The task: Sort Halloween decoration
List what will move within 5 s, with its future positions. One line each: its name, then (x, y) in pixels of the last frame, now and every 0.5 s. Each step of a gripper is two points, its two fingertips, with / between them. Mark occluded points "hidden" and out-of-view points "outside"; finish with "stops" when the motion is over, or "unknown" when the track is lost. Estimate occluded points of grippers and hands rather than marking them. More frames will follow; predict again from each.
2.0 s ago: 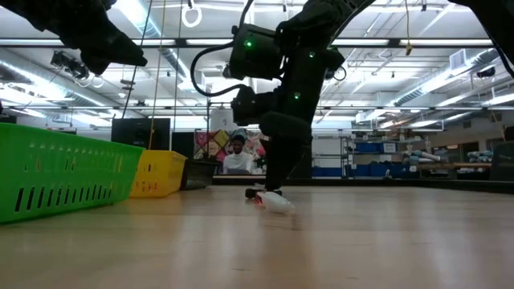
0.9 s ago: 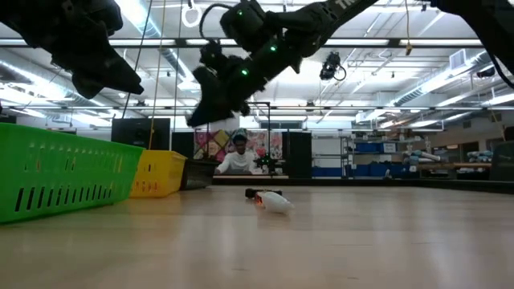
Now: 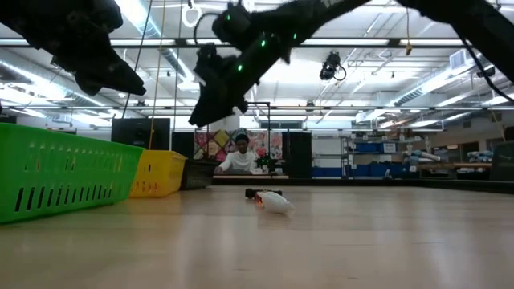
shiny orange decoration: (265, 200) (265, 200) (265, 200) (265, 200) (244, 200) (213, 200) (213, 200) (213, 200) hidden hidden hidden
robot's left gripper: (144, 88)/(143, 84) (146, 87)/(143, 78) (167, 72)/(167, 64) (174, 74)/(175, 66) (175, 73)/(175, 64) (173, 74)/(172, 65) (165, 86)/(163, 76) (165, 86)/(162, 75) (165, 86)/(162, 75) (162, 90)/(160, 79) (148, 97)/(142, 82)
robot's right gripper: (187, 124)/(194, 127) (214, 127)/(218, 130) (253, 153)/(259, 156) (255, 161)/(273, 164) (263, 199)/(280, 196) (231, 174)/(241, 170) (206, 185)/(213, 180) (211, 207)/(217, 201) (214, 208)/(216, 204) (218, 191)/(220, 187) (188, 154)/(193, 151)

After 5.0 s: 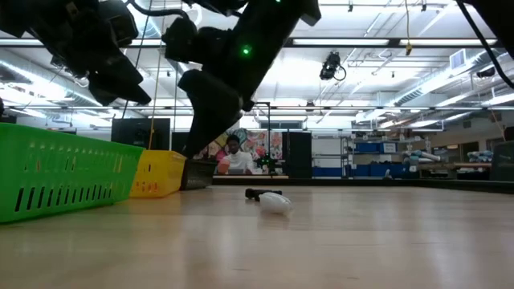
small black decoration: (255, 194) (255, 194) (255, 194) (255, 194) (255, 194) (255, 194) (255, 194) (255, 194) (238, 186) (194, 166) (153, 139)
robot's left gripper: (148, 97)/(142, 82) (137, 90)/(131, 75) (120, 81)/(107, 62) (129, 84)/(117, 68) (137, 77)/(124, 63) (144, 76)/(134, 63) (144, 76)/(134, 63) (145, 75)/(134, 62) (145, 75)/(134, 62) (145, 75)/(134, 62) (138, 81)/(125, 68)
robot's right gripper: (188, 154)/(193, 151) (153, 119)/(158, 117) (129, 103)/(136, 105) (148, 109)/(158, 111) (220, 158)/(225, 157) (250, 179)/(251, 178) (250, 199)/(251, 197) (252, 199)/(252, 198) (235, 191)/(235, 191) (195, 172)/(195, 173) (138, 126)/(139, 129)

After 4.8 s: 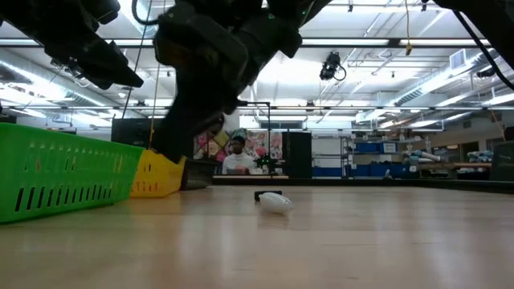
small black decoration: (168, 153) (132, 118) hidden hidden hidden hidden hidden hidden hidden hidden hidden
flat black decoration: (268, 196) (268, 196) (268, 196) (268, 196) (268, 196) (264, 195) (245, 193) hidden hidden hidden hidden
robot's left gripper: (139, 79)/(127, 66) (138, 81)/(125, 68) (138, 80)/(125, 68) (138, 81)/(125, 68) (138, 81)/(125, 68) (138, 81)/(125, 68) (138, 81)/(125, 68) (140, 79)/(128, 67) (147, 77)/(138, 65) (147, 77)/(137, 66) (160, 53)/(148, 45)
robot's right gripper: (158, 145)/(159, 148) (122, 105)/(124, 109) (80, 60)/(86, 69) (146, 101)/(150, 111) (263, 183)/(259, 181) (277, 206)/(274, 203) (259, 197)/(259, 197) (139, 88)/(140, 90) (84, 70)/(91, 80) (161, 102)/(164, 116) (251, 160)/(251, 166)

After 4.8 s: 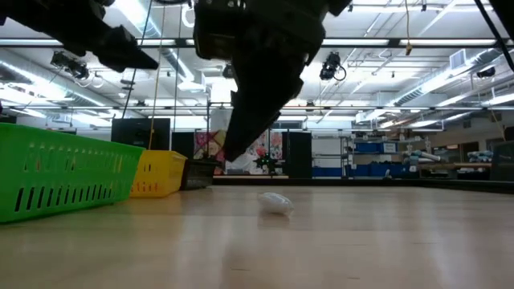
white plastic decoration: (277, 204) (277, 204) (277, 204) (277, 204) (277, 204) (277, 204) (269, 201) (256, 196) (246, 193) hidden hidden
robot's left gripper: (154, 64)/(141, 55) (164, 57)/(154, 50) (175, 61)/(169, 57) (176, 56)/(170, 49) (171, 31)/(156, 23) (178, 31)/(169, 26) (178, 31)/(170, 26) (178, 32)/(170, 28) (159, 68)/(144, 60) (136, 102)/(125, 90) (128, 80)/(108, 60)
robot's right gripper: (231, 152)/(230, 159) (273, 168)/(275, 173) (274, 168)/(285, 170) (254, 168)/(271, 163) (266, 166)/(288, 163) (264, 192)/(286, 187) (264, 210)/(283, 204) (267, 212)/(273, 210) (226, 194)/(230, 192) (218, 160)/(220, 157) (187, 132)/(190, 131)

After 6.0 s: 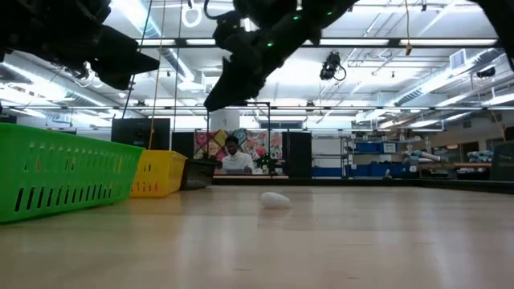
robot's left gripper: (154, 60)/(139, 46) (159, 61)/(147, 46) (164, 32)/(151, 11) (165, 43)/(154, 25) (170, 56)/(162, 42) (170, 57)/(162, 43) (170, 57)/(162, 43) (156, 61)/(146, 48) (152, 70)/(143, 58) (158, 75)/(155, 65) (155, 80)/(152, 71)
robot's right gripper: (203, 105)/(206, 108) (220, 114)/(219, 117) (221, 101)/(219, 109) (223, 147)/(216, 149) (267, 183)/(255, 181) (261, 210)/(255, 208) (244, 174)/(243, 175) (186, 120)/(188, 121) (161, 131)/(165, 132) (165, 142)/(171, 143) (166, 138)/(174, 140)

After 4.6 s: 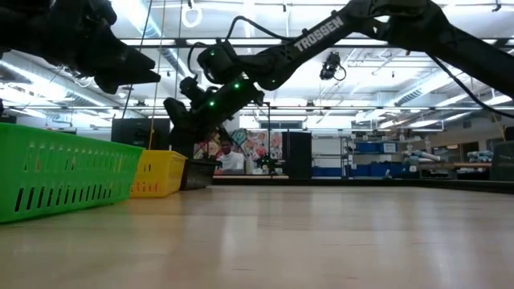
robot's left gripper: (158, 75)/(154, 65) (154, 84)/(150, 76) (144, 61)/(138, 50) (141, 77)/(134, 69) (137, 90)/(130, 80) (131, 74)/(119, 64) (130, 78)/(118, 70) stops
robot's right gripper: (165, 142)/(172, 144) (166, 133)/(174, 136) (198, 109)/(205, 113) (254, 96)/(260, 100) (287, 97)/(291, 103) (319, 92)/(323, 99) (339, 91)/(341, 98) (349, 102)/(351, 110) (355, 87)/(358, 95) (368, 41)/(366, 52) (374, 62)/(373, 72)

